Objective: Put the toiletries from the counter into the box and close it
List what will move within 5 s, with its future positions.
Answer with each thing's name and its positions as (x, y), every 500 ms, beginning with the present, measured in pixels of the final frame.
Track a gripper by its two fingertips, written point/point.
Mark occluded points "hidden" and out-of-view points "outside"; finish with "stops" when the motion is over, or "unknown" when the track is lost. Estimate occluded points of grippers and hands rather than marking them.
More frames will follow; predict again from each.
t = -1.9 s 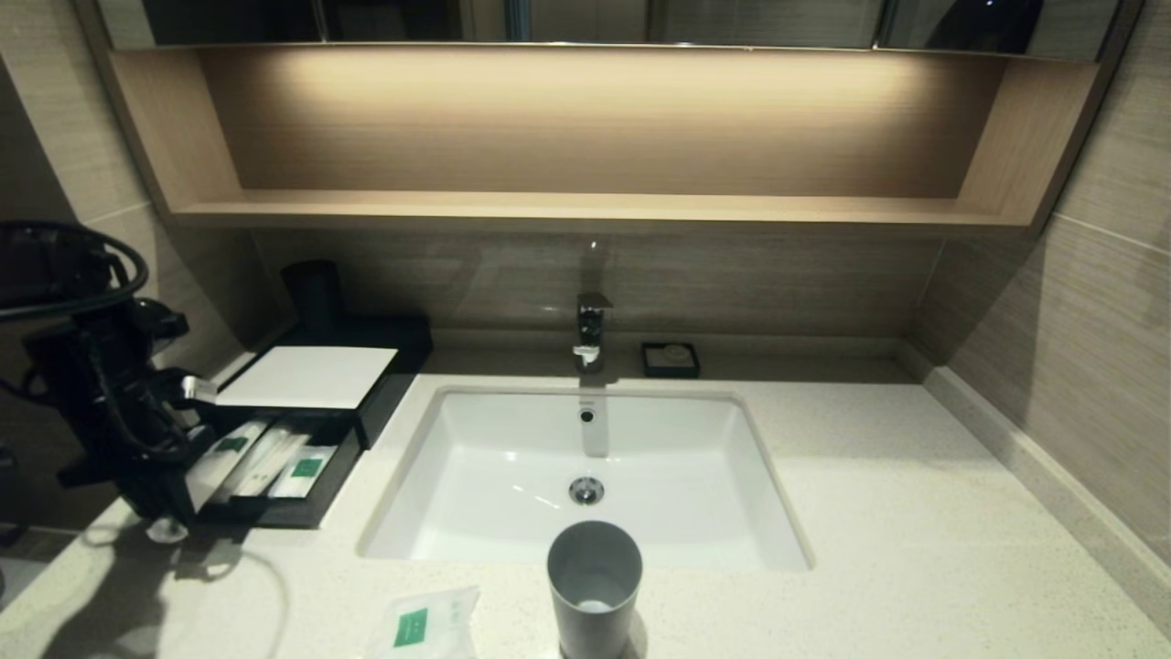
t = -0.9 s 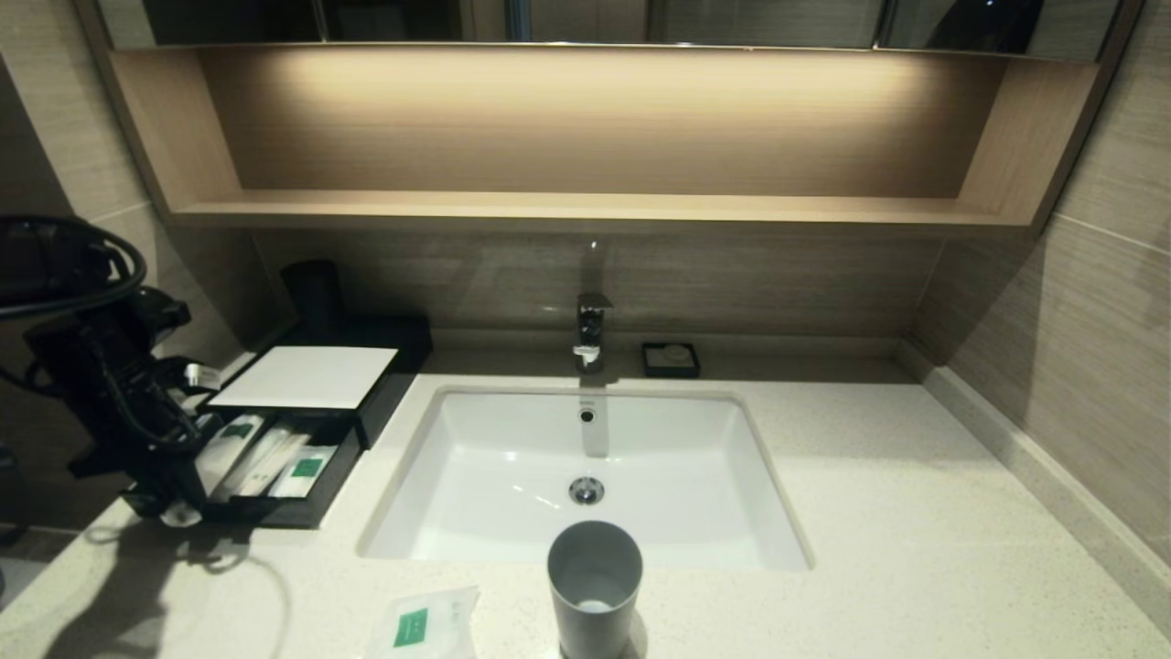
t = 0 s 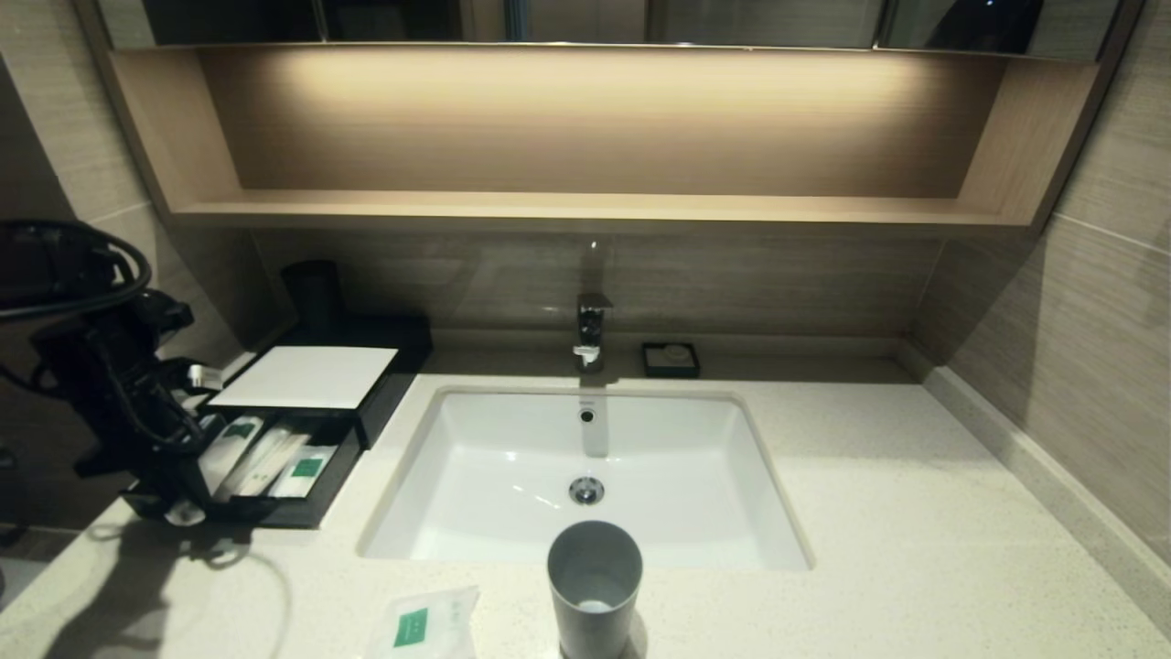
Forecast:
robot's left gripper: (192, 509)/(201, 508) (201, 504)/(209, 503) (210, 497)/(218, 496) (215, 490)/(224, 489) (220, 487)/(228, 486) (224, 484)/(232, 483) (217, 485)/(225, 484) (213, 488)/(220, 487) (213, 487)/(220, 487) (201, 486)/(230, 485) (179, 480)/(244, 478)

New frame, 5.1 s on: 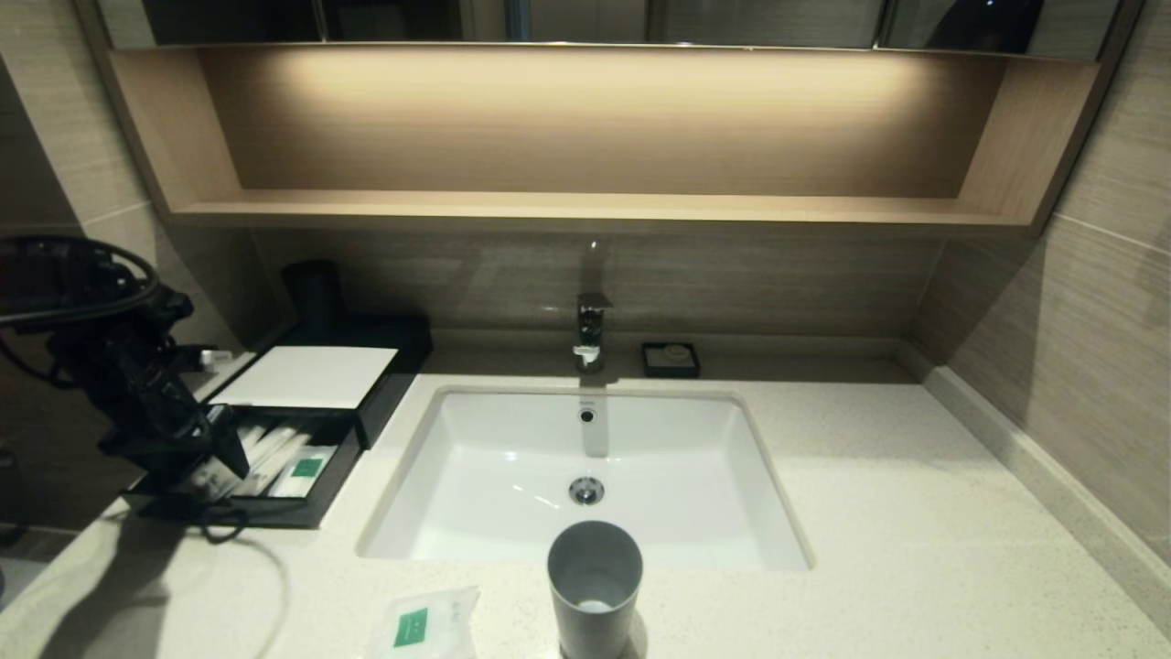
robot's left gripper: (177, 480)/(245, 477) (163, 468)/(247, 460) (160, 453)/(196, 449) (162, 498)/(165, 498) (244, 565)/(247, 565) (314, 595)/(316, 595) (339, 615)/(342, 616) (336, 628)/(339, 629) (339, 657)/(342, 657) (376, 629)/(379, 629) (456, 596)/(459, 595)

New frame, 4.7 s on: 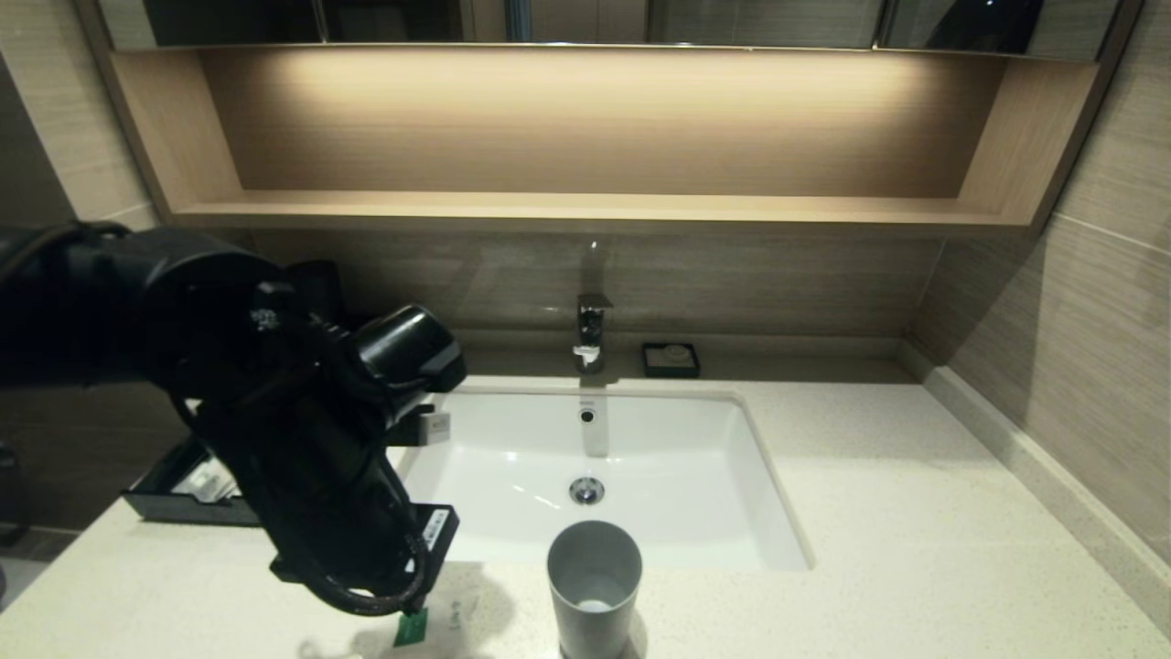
robot's left gripper: (412, 602)/(415, 602) (469, 591)/(472, 591) (457, 576)/(460, 575) (433, 577)/(436, 575) (414, 592)/(417, 590) (379, 600)/(381, 599) (364, 601)/(366, 600) (347, 616)/(350, 616) (345, 601)/(347, 602) (349, 599)/(350, 601) (343, 621)/(344, 623)

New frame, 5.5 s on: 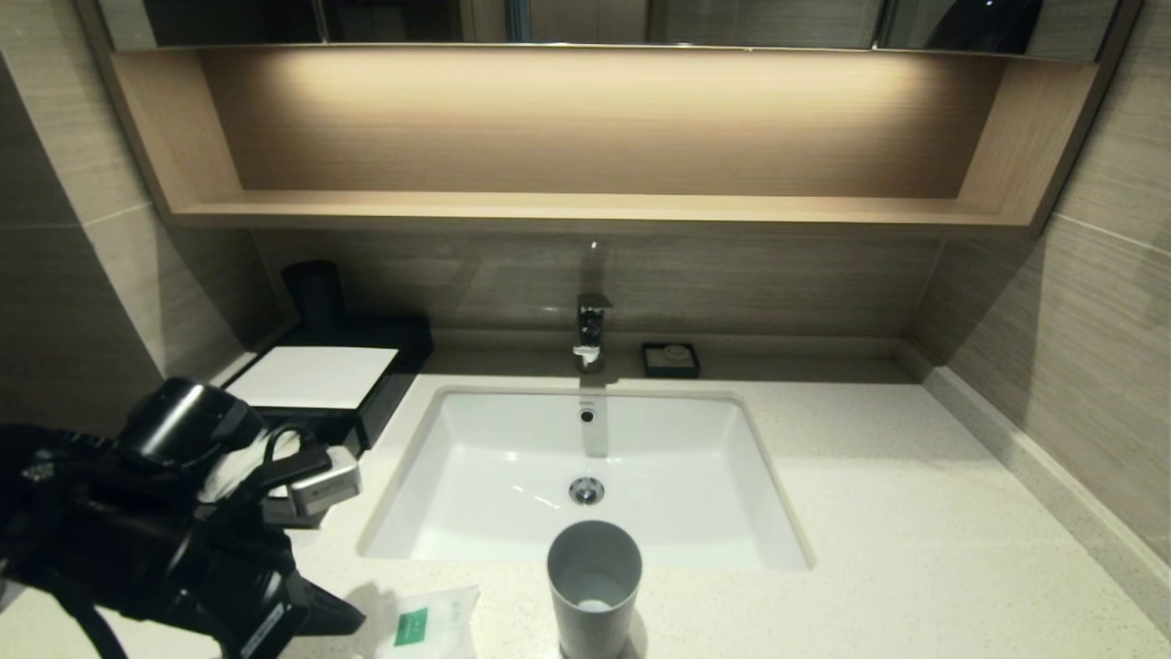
robot's left gripper: (354, 622)/(355, 624) (357, 635)/(358, 637) (360, 641)/(361, 643) (370, 627)/(371, 629) (386, 610)/(387, 612) (402, 587)/(403, 589) (413, 574)/(414, 575) (421, 582)/(421, 584) (424, 587)/(424, 589) (424, 579)/(425, 581) (419, 578)/(421, 602)

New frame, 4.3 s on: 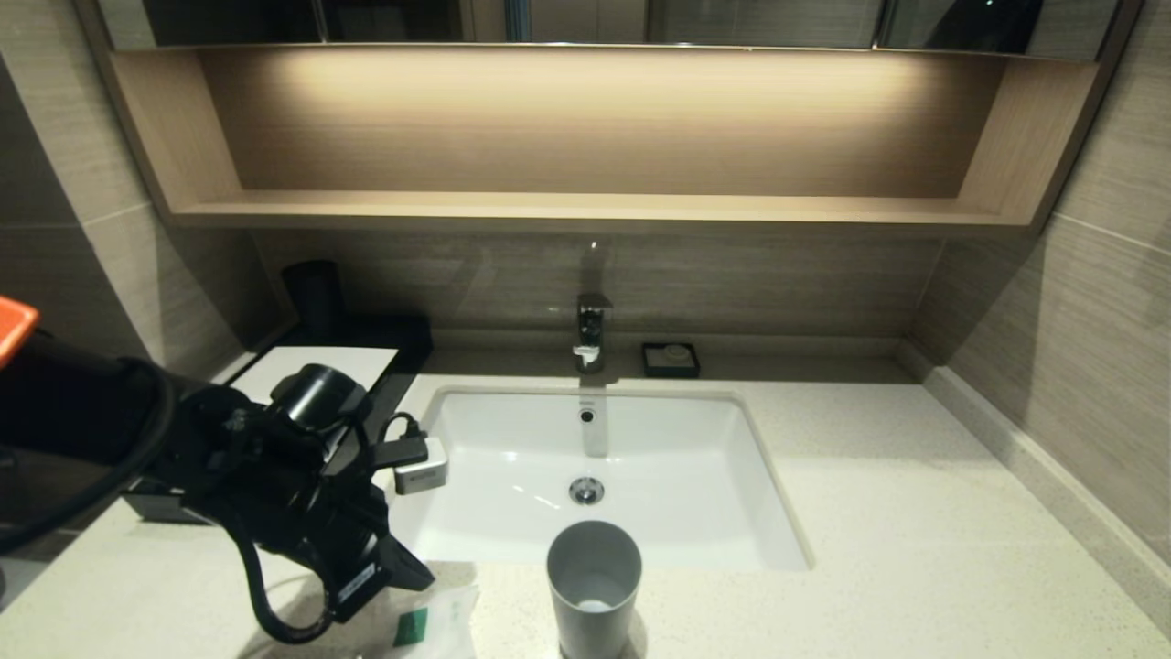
robot's left gripper: (425, 582)/(425, 584) (423, 583)/(423, 585) (415, 570)/(417, 622) (420, 557)/(412, 641) (422, 547)/(409, 642) (422, 540)/(404, 640) (432, 533)/(412, 632) (440, 538)/(419, 637) stops

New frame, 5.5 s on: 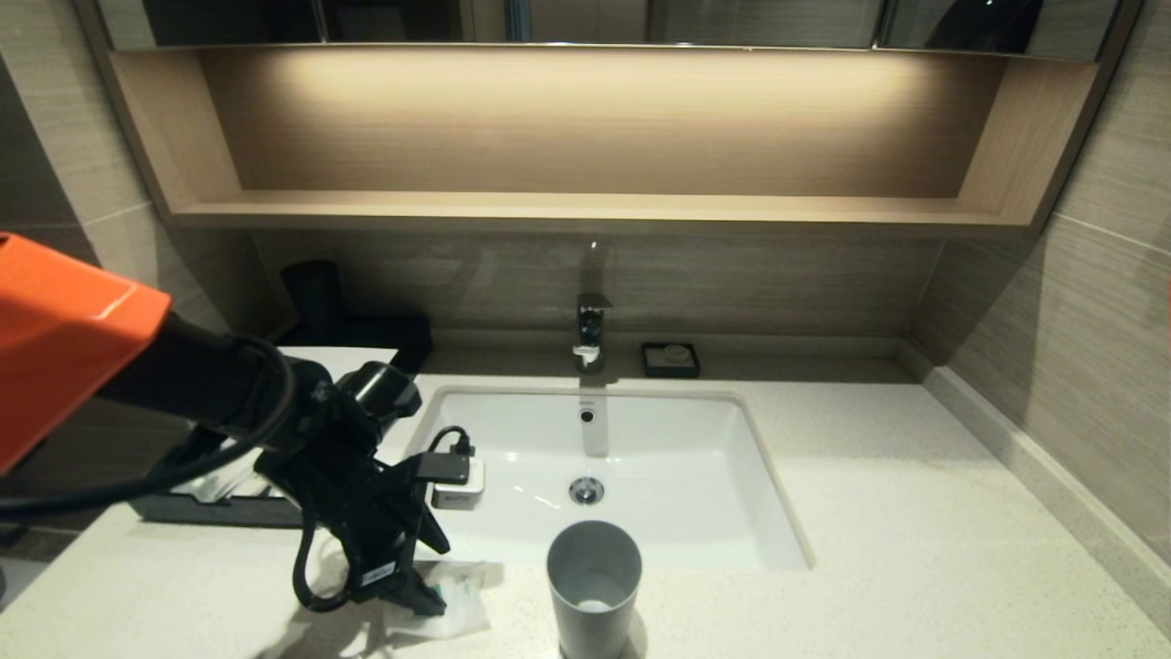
square white sachet with green label: (437, 602) (439, 575) (440, 549) (430, 518) (376, 473) (322, 428) (285, 424) (269, 431) (273, 439) (277, 448) (281, 454)
robot's left gripper: (443, 552)/(435, 609) (439, 580)/(439, 582) (443, 560)/(443, 562) (447, 514)/(447, 516) (403, 451)/(405, 452) (323, 433)/(325, 433) (273, 416)/(275, 416) (268, 422)/(270, 422) (273, 439)/(276, 438) (273, 447)/(275, 446) (276, 458)/(279, 457)

